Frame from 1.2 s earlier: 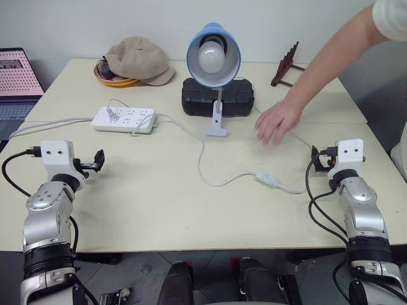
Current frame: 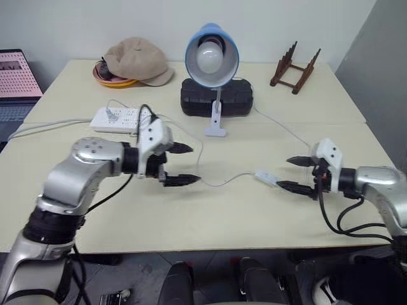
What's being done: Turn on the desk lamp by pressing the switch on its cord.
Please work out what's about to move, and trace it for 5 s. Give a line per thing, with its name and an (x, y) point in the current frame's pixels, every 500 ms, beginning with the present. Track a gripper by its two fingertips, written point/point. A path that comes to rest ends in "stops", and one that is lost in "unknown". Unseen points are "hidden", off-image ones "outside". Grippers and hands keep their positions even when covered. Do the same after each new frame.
white inline cord switch: (267, 179) (265, 178) (259, 170) (245, 157) (234, 153) (231, 152) stops
left gripper: (201, 179)/(193, 150) (217, 189)/(214, 159) (223, 191)/(216, 165) (234, 179)/(221, 166) (234, 156)/(223, 155) (236, 146)/(225, 152) (235, 150)/(227, 154) (233, 151)/(228, 154) (232, 149)/(226, 154) (229, 148)/(223, 153) (229, 148)/(223, 154)
right gripper: (276, 183)/(286, 160) (264, 189)/(273, 172) (259, 180)/(266, 171) (245, 168)/(253, 158) (234, 164)/(242, 154) (231, 163)/(239, 152) stops

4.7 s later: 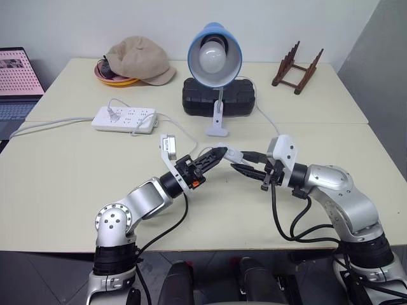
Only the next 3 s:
white inline cord switch: (230, 153) (229, 154) (230, 154) (228, 152) (224, 153) (220, 157) (222, 159)
left gripper: (227, 148)/(223, 153) (230, 147)/(223, 154) (231, 150)/(226, 154) (225, 152)/(220, 154) (207, 163)/(193, 155) (188, 172)/(170, 151) (175, 172)/(159, 149)
right gripper: (230, 165)/(238, 154) (230, 166)/(238, 154) (230, 165)/(238, 154) (229, 164)/(237, 153) (226, 163)/(232, 154) (225, 167)/(230, 157) (231, 173)/(237, 156)

